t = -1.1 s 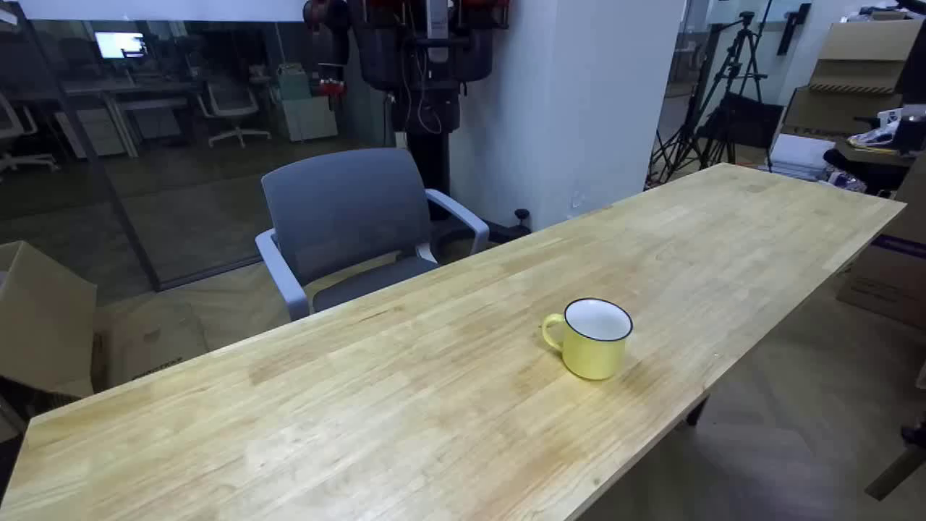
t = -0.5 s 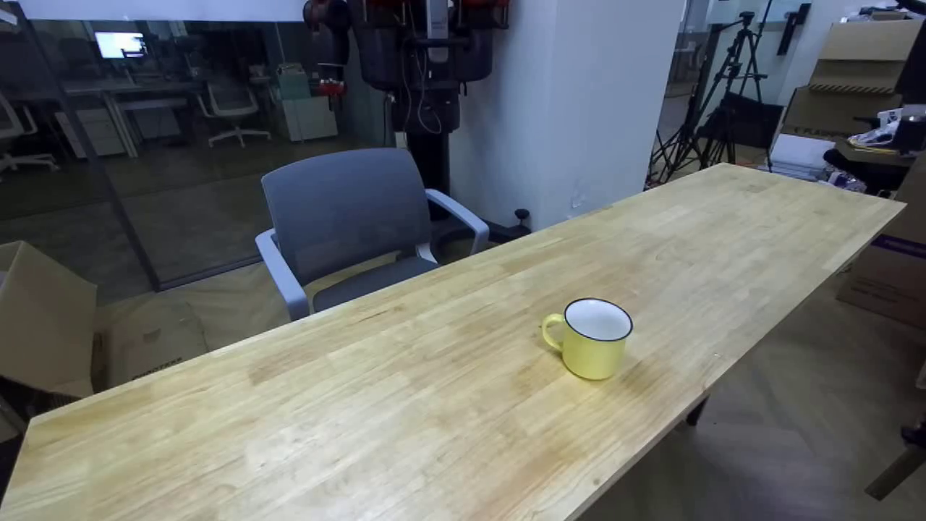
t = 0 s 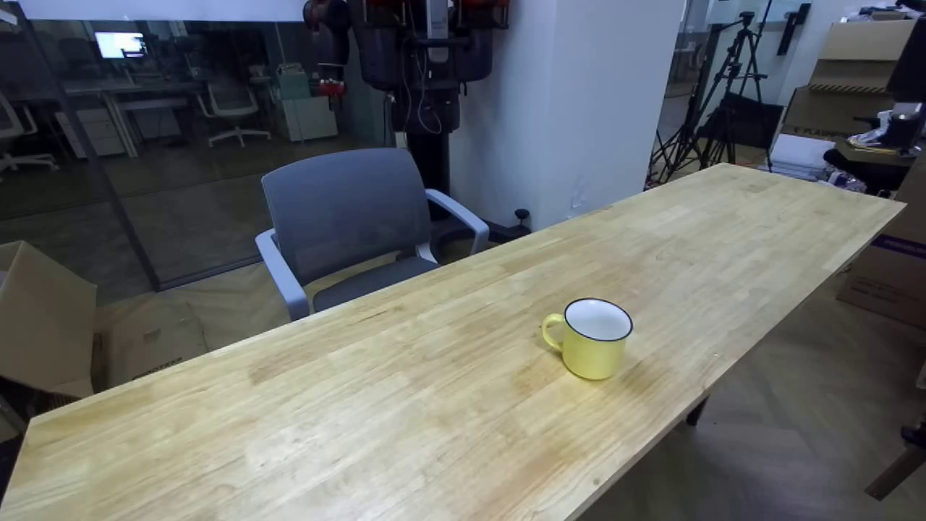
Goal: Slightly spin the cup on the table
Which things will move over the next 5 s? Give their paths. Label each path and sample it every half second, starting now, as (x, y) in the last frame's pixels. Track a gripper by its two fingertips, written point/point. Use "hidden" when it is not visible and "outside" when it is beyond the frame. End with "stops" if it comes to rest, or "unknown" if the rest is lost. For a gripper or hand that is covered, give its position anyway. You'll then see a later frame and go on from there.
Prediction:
yellow enamel mug: (590, 339) (590, 339) (590, 339) (590, 339) (590, 339) (590, 339) (590, 338) (589, 338) (586, 336) (579, 332) (571, 328)
gripper: outside/(898, 144) (826, 131)/(780, 138) (778, 161)/(731, 172) (711, 204)/(683, 226) (661, 238)/(644, 266) (648, 253)/(634, 284) (625, 278)/(612, 309) (600, 285)/(589, 317) (589, 300)/(583, 318) (580, 309)/(580, 313) (580, 309)/(579, 313)

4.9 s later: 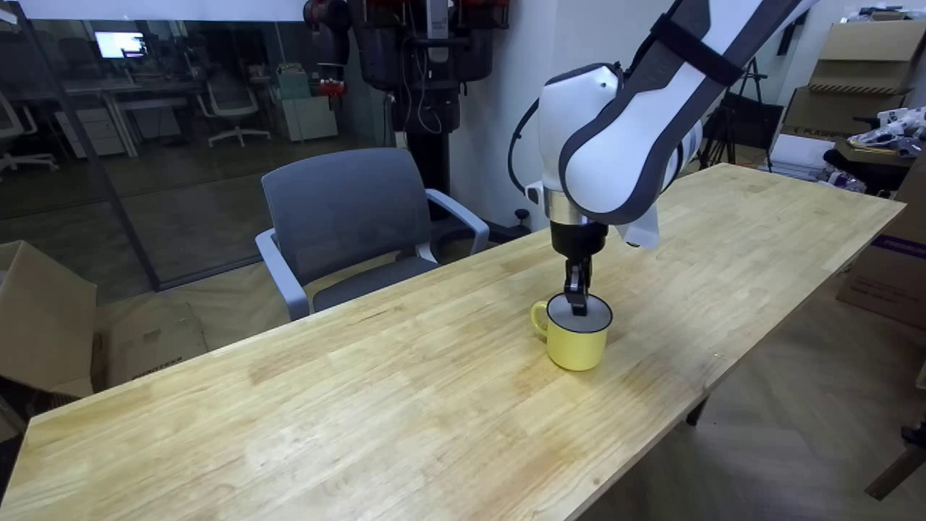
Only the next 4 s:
yellow enamel mug: (574, 331) (564, 317) (560, 306) (559, 296) (558, 287) (552, 288) (544, 289) (549, 300) (566, 298)
gripper: (580, 309)/(579, 313) (575, 303)/(572, 307) (584, 280)/(580, 282) (597, 274)/(592, 275) (586, 274)/(579, 273) (577, 272)/(547, 261) (555, 262)/(518, 235) (535, 257)/(510, 222) (531, 249)/(508, 212)

